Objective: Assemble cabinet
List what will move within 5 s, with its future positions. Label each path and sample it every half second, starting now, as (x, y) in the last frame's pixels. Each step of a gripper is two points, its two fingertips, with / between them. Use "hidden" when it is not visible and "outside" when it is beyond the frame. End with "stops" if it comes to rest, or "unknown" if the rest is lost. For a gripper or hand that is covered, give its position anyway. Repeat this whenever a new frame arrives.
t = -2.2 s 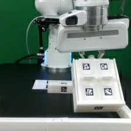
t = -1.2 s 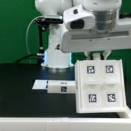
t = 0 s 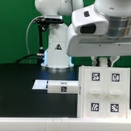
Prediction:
gripper: (98, 67)/(106, 66) (97, 67)/(106, 67) (87, 59)/(116, 58) (71, 54)/(98, 53) (69, 61)/(95, 59) (65, 68)/(89, 65) (64, 70)/(86, 65) (63, 71)/(84, 66) (63, 83)/(78, 77) (62, 84)/(74, 78) (61, 86)/(69, 80)

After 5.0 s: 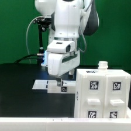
white rectangular cabinet top: (64, 87) (64, 87) (63, 87) (65, 70) (74, 57) (85, 51) (94, 45) (99, 42) (99, 43) (103, 51) (103, 60)
gripper: (61, 86)/(69, 80) (63, 90)/(67, 84) (62, 90)/(65, 86) (63, 69)/(69, 66) (68, 63)/(73, 61) (92, 46)/(95, 44) (95, 49)/(98, 46) (98, 45)/(102, 42) (99, 44)/(102, 44) (104, 55)/(106, 54) (102, 63)/(104, 61)

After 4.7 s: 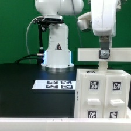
white cabinet body with doors: (102, 96) (101, 96) (103, 96) (104, 96) (105, 96) (105, 96) (106, 95) (106, 96) (105, 96) stops
white rectangular cabinet top: (105, 55) (102, 62) (105, 63) (106, 63) (107, 63) (108, 63) (107, 63) (107, 63) (106, 63) stops
gripper: (105, 57)/(107, 56) (103, 65)/(105, 63) (105, 65)/(107, 63) (104, 65)/(107, 63) (100, 66)/(115, 64) (96, 67)/(119, 66) (97, 68)/(120, 66) (99, 67)/(117, 66) (95, 67)/(121, 66) (96, 52)/(129, 49) (95, 54)/(126, 50)

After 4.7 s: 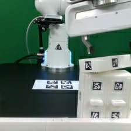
white rectangular cabinet top: (106, 63) (106, 63) (106, 63) (106, 63) (106, 63) (106, 63) (107, 63) (108, 63) (108, 64) (108, 64) (107, 65)
gripper: (94, 53)/(129, 49) (96, 54)/(125, 51) (103, 54)/(116, 51) (113, 56)/(108, 53) (122, 58)/(100, 53) (121, 67)/(96, 60) (114, 66)/(101, 61) (108, 65)/(110, 62) (102, 65)/(113, 63) (97, 65)/(119, 65) (96, 64)/(120, 66)

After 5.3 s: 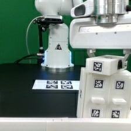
white cabinet body with doors: (106, 95) (106, 95) (104, 95) (102, 96) stops
white rectangular cabinet top: (107, 65) (107, 64) (106, 65) (105, 65) stops
gripper: (98, 67)/(119, 68) (101, 67)/(118, 69) (105, 67)/(117, 70) (102, 54)/(124, 56) (98, 54)/(130, 54) (97, 54)/(130, 52) (103, 56)/(123, 52) (107, 59)/(111, 55) (110, 67)/(102, 62) (106, 67)/(103, 63) (97, 67)/(110, 64)

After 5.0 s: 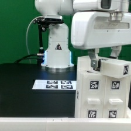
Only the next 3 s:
white rectangular cabinet top: (104, 66) (105, 66) (105, 66) (105, 66) (105, 66) (107, 66) (107, 66)
gripper: (97, 67)/(110, 64) (95, 67)/(113, 65) (93, 65)/(117, 65) (95, 65)/(116, 66) (98, 66)/(114, 67) (105, 66)/(108, 68) (105, 65)/(108, 69)

